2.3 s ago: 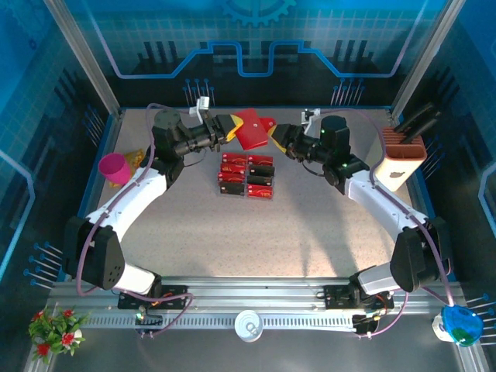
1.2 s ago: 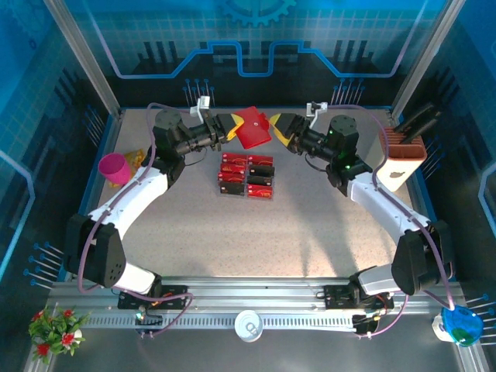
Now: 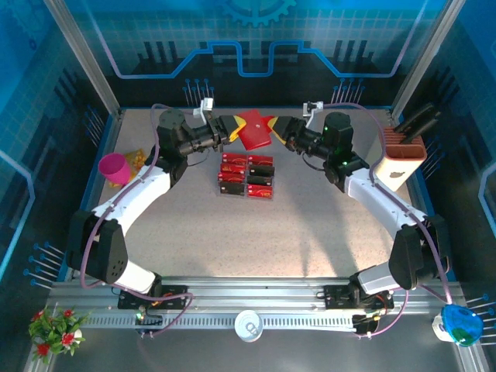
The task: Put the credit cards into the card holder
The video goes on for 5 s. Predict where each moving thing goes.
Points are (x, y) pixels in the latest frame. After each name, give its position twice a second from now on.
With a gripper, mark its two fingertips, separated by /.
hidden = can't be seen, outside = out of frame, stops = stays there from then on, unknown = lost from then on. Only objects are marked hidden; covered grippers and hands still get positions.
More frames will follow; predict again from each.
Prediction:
red card holder wallet: (253, 129) (254, 128) (255, 128) (256, 138) (258, 156) (261, 185) (259, 203) (246, 216) (247, 217) (244, 221) (244, 222)
robot's left gripper: (245, 124)/(245, 123) (246, 122)/(246, 121) (247, 122)/(247, 121) (245, 134)/(247, 119) (235, 122)/(254, 110) (222, 171)/(252, 170) (213, 199)/(242, 201) (214, 202)/(242, 208) (209, 207)/(236, 215) (199, 212)/(225, 220) (200, 210)/(226, 218)
robot's right gripper: (270, 123)/(273, 129) (269, 126)/(271, 132) (266, 126)/(266, 127) (267, 130)/(267, 130) (272, 147)/(273, 147) (275, 176)/(275, 176) (276, 192)/(276, 192) (259, 211)/(259, 211) (261, 211)/(262, 211) (265, 214)/(267, 216) (272, 209)/(277, 214)

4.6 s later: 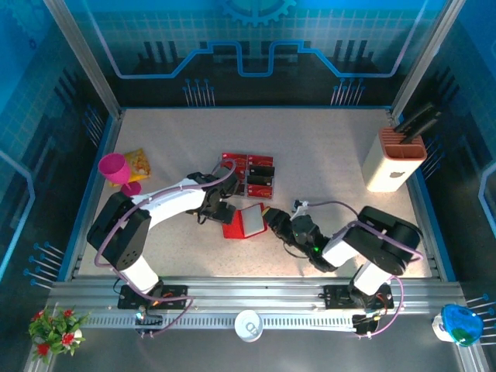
clear stand with red and black cards: (246, 176) (246, 176) (246, 176) (246, 176) (246, 176) (246, 176) (246, 176) (246, 176) (246, 176) (248, 175) (266, 172)
robot's left gripper: (199, 211)/(225, 219) (200, 210)/(226, 218) (202, 209)/(227, 218) (205, 213)/(232, 216) (203, 216)/(229, 218) (205, 215)/(231, 217) (205, 211)/(231, 213) (186, 184)/(210, 174) (183, 195)/(206, 183) (187, 198)/(210, 187) (206, 190)/(229, 181)
robot's right gripper: (265, 212)/(268, 216) (274, 207)/(278, 211) (255, 210)/(255, 210) (258, 215)/(258, 215) (266, 224)/(266, 224) (264, 222)/(265, 222) (240, 221)/(241, 221) (240, 223)/(241, 223) stops

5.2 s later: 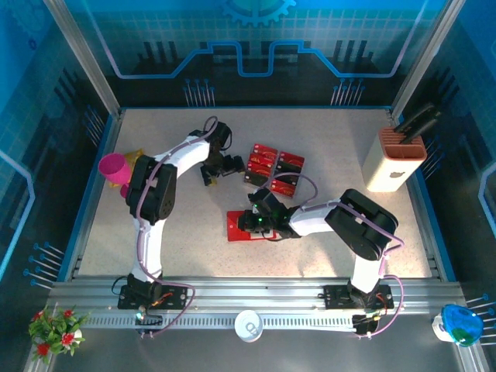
robot's left gripper: (216, 182)/(240, 174) (207, 185)/(231, 175) (208, 207)/(233, 198) (226, 204)/(252, 202) (248, 200)/(272, 196) (238, 211)/(261, 206) (233, 215)/(257, 214) (228, 218)/(252, 220) (228, 218)/(252, 222) (228, 219)/(247, 224) (228, 219)/(247, 224)
robot's right gripper: (239, 224)/(239, 224) (236, 221)/(237, 221) (243, 207)/(243, 207) (265, 214)/(265, 214) (267, 219)/(268, 219) (267, 217)/(267, 217) (265, 213)/(265, 213) (265, 217)/(266, 217) (259, 217)/(260, 217) (259, 213)/(263, 214) (257, 213)/(264, 215)

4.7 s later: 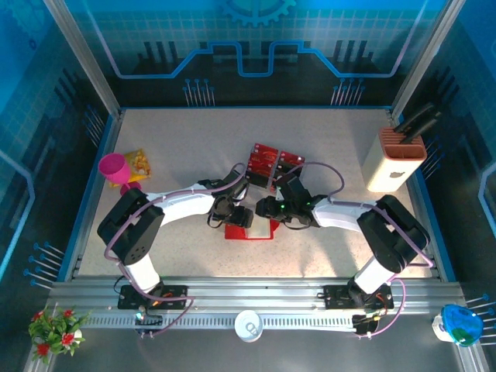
robot's left gripper: (228, 219)/(247, 223) (227, 219)/(247, 224) (223, 219)/(243, 224) (224, 220)/(245, 226) (219, 207)/(244, 211) (206, 212)/(231, 211) (220, 200)/(243, 199) (237, 209)/(259, 210) (232, 219)/(252, 222) (226, 221)/(248, 224) (223, 221)/(246, 225)
robot's right gripper: (257, 211)/(265, 213) (255, 215)/(262, 217) (252, 215)/(257, 217) (248, 213)/(254, 215) (241, 203)/(247, 206) (228, 202)/(234, 205) (245, 207)/(248, 208) (255, 214)/(257, 215) (254, 212)/(256, 213) (257, 216)/(258, 217) (250, 216)/(252, 216)

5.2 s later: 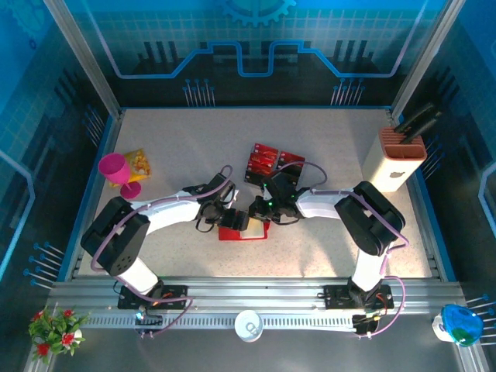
robot's left gripper: (224, 221)/(244, 226) (224, 221)/(239, 225) (223, 221)/(242, 226) (223, 220)/(245, 225) (223, 221)/(246, 225) (224, 222)/(241, 225) (224, 221)/(240, 225) (224, 221)/(242, 225) (218, 214)/(241, 218) (205, 204)/(230, 201) (199, 202)/(224, 197)
robot's right gripper: (250, 216)/(251, 216) (246, 211)/(252, 213) (255, 213)/(257, 214) (258, 218)/(259, 218) (251, 217)/(251, 217) (247, 214)/(249, 215) (247, 208)/(255, 211) (244, 211)/(252, 215) (242, 211)/(249, 214) (231, 212)/(241, 215) (219, 213)/(229, 217)

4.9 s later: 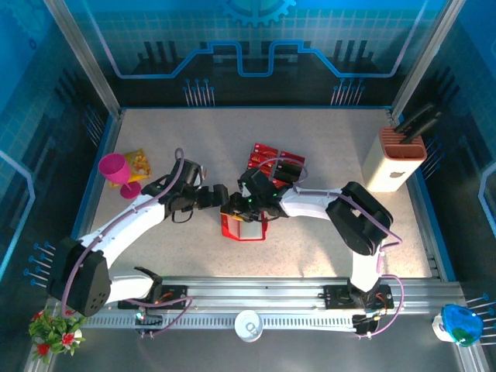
red card holder wallet: (244, 225) (242, 225) (242, 226) (245, 225) (249, 222) (252, 220) stops
robot's left gripper: (200, 202)/(224, 197) (199, 208)/(223, 203) (200, 218)/(223, 209) (200, 217)/(223, 208) (206, 228)/(231, 224) stops
robot's right gripper: (222, 212)/(232, 216) (219, 216)/(228, 220) (227, 221)/(230, 223) (235, 221)/(235, 221) (240, 217)/(241, 217) (238, 205)/(247, 209) (257, 171)/(285, 170) (275, 172)/(297, 164) (277, 184)/(284, 180) (278, 186)/(285, 182) (281, 188)/(288, 183)

